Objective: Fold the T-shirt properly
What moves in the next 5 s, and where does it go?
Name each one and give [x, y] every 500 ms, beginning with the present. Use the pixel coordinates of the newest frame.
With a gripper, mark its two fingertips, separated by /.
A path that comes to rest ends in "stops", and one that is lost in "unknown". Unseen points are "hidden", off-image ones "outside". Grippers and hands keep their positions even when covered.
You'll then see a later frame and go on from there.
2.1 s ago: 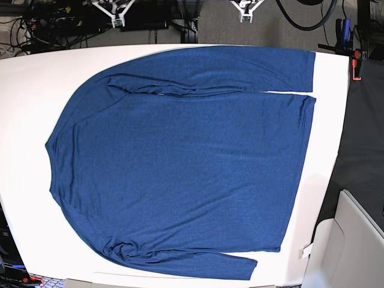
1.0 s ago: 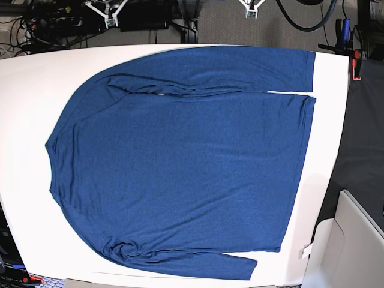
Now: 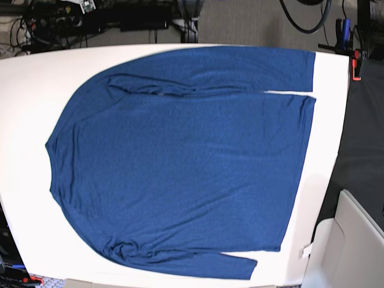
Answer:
blue long-sleeved T-shirt: [183, 158] [183, 158] [183, 158] [183, 158] [183, 158] [183, 158] [183, 158] [183, 158] [181, 156] [178, 153] [175, 152]
robot's left gripper: outside outside [312, 45]/[311, 45] [314, 76]/[309, 77] [317, 67]/[299, 67] [306, 65]/[291, 67] [292, 65]/[291, 65] [292, 65]/[291, 65] [291, 65]/[290, 65] [291, 65]/[290, 65] [299, 41]/[298, 41]
robot's right gripper: [90, 3]/[89, 3] [63, 28]/[62, 29] [46, 70]/[45, 70] [66, 90]/[55, 94] [65, 91]/[55, 95] [65, 90]/[54, 94] [58, 73]/[48, 77] [85, 84]/[71, 87] [86, 88]/[75, 86] [90, 99]/[86, 97] [73, 57]/[72, 57]

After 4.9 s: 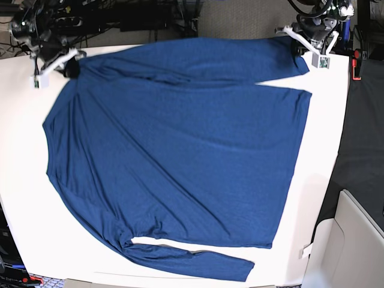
blue long-sleeved T-shirt: [176, 151] [170, 155] [163, 160] [162, 161] [162, 161] [163, 158] [168, 149] [165, 163] [162, 171] stops
robot's left gripper: [295, 49]/[294, 49] [298, 69]/[297, 69] [287, 97]/[286, 97] [300, 81]/[285, 81] [295, 78]/[280, 79] [277, 83]/[276, 83] [304, 58]/[303, 58] [300, 110]/[299, 111] [291, 135]/[289, 135] [300, 129]/[299, 129] [300, 126]/[289, 128]
robot's right gripper: [78, 70]/[77, 70] [60, 78]/[58, 78] [55, 95]/[54, 94] [56, 93]/[55, 93] [57, 91]/[55, 91] [56, 92]/[55, 92] [63, 73]/[61, 73] [52, 113]/[51, 113] [57, 123]/[55, 122] [44, 122]/[43, 122] [47, 117]/[39, 114]

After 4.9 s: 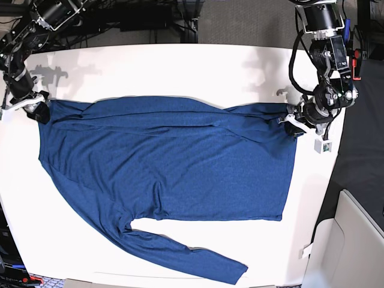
blue long-sleeved T-shirt: [162, 170] [162, 170] [162, 170] [162, 170] [166, 162] [163, 138] [161, 129] [160, 125] stops
robot's left gripper: [297, 127]/[287, 129] [302, 119]/[290, 121] [301, 119]/[289, 122] [295, 117]/[291, 118] [298, 102]/[296, 102] [305, 75]/[303, 75] [309, 73]/[301, 73] [318, 82]/[305, 81] [325, 147]/[312, 149] [311, 167]/[300, 170] [302, 171]/[292, 174]
robot's right gripper: [49, 118]/[41, 115] [36, 118]/[27, 115] [44, 118]/[34, 115] [59, 118]/[57, 118] [51, 90]/[50, 90] [38, 73]/[36, 73] [37, 70]/[28, 69] [26, 75]/[16, 74] [11, 109]/[2, 106] [31, 142]/[21, 140] [40, 155]/[29, 154]

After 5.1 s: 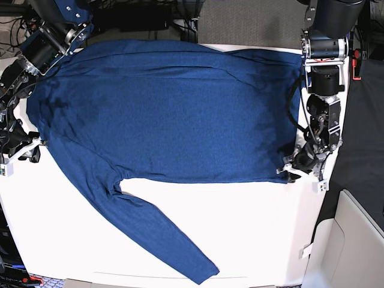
blue long-sleeved T-shirt: [160, 125] [160, 124] [159, 124] [158, 122] [158, 122] [158, 122] [159, 120] [161, 115] [157, 103] [155, 98] [154, 95]
robot's left gripper: [299, 173]/[288, 177] [286, 172]/[274, 175] [265, 166]/[265, 166] [267, 154]/[267, 153] [268, 152]/[267, 152] [268, 152]/[267, 152] [268, 153]/[267, 152] [269, 155]/[268, 154] [293, 131]/[292, 130] [289, 110]/[288, 109] [295, 91]/[293, 91]
robot's right gripper: [40, 155]/[29, 154] [40, 155]/[29, 154] [45, 158]/[35, 156] [78, 184]/[68, 185] [75, 178]/[64, 180] [72, 165]/[61, 166] [74, 161]/[73, 161] [69, 134]/[68, 134] [53, 110]/[52, 110] [37, 89]/[36, 89] [37, 79]/[34, 79]

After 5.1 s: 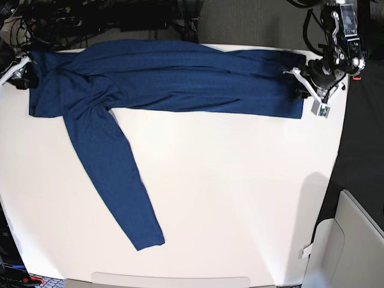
blue long-sleeved T-shirt: [154, 95] [154, 95] [154, 95] [154, 95] [154, 95] [155, 93] [160, 87] [163, 85] stops
robot's left gripper: [298, 92]/[293, 91] [304, 109]/[291, 104] [302, 117]/[288, 114] [302, 118]/[288, 114] [302, 120]/[288, 116] [302, 120]/[288, 116] [302, 120]/[288, 116] [299, 117]/[285, 113] stops
robot's right gripper: [38, 81]/[30, 82] [29, 129]/[18, 128] [87, 186]/[75, 185] [103, 187]/[91, 187] [102, 172]/[91, 172] [119, 154]/[117, 154] [152, 107]/[151, 108] [188, 71]/[186, 73] [140, 119]/[132, 125] [128, 142]/[115, 147] [149, 141]/[136, 146]

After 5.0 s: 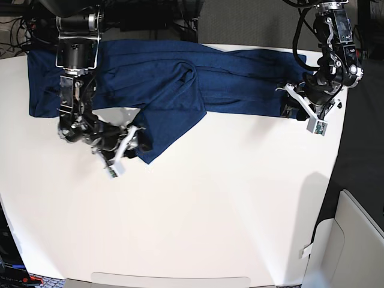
blue long-sleeved T-shirt: [163, 85] [164, 82] [164, 80] [164, 79] [164, 79] [164, 79] [164, 79] [164, 79] [164, 79] [171, 83] [179, 88]
robot's left gripper: [296, 116]/[283, 112] [297, 116]/[283, 113] [324, 117]/[310, 116] [329, 110]/[316, 110] [329, 108]/[315, 107] [327, 96]/[310, 95] [317, 88]/[301, 86] [307, 89]/[293, 89] [287, 89]/[278, 88] [290, 104]/[288, 104] [301, 122]/[299, 122]
robot's right gripper: [149, 141]/[136, 146] [196, 138]/[195, 139] [267, 108]/[267, 109] [281, 89]/[280, 91] [275, 116]/[268, 131] [154, 120]/[144, 132] [116, 108]/[104, 119] [110, 106]/[98, 116] [110, 105]/[97, 115] [88, 99]/[75, 108] [80, 97]/[67, 105]

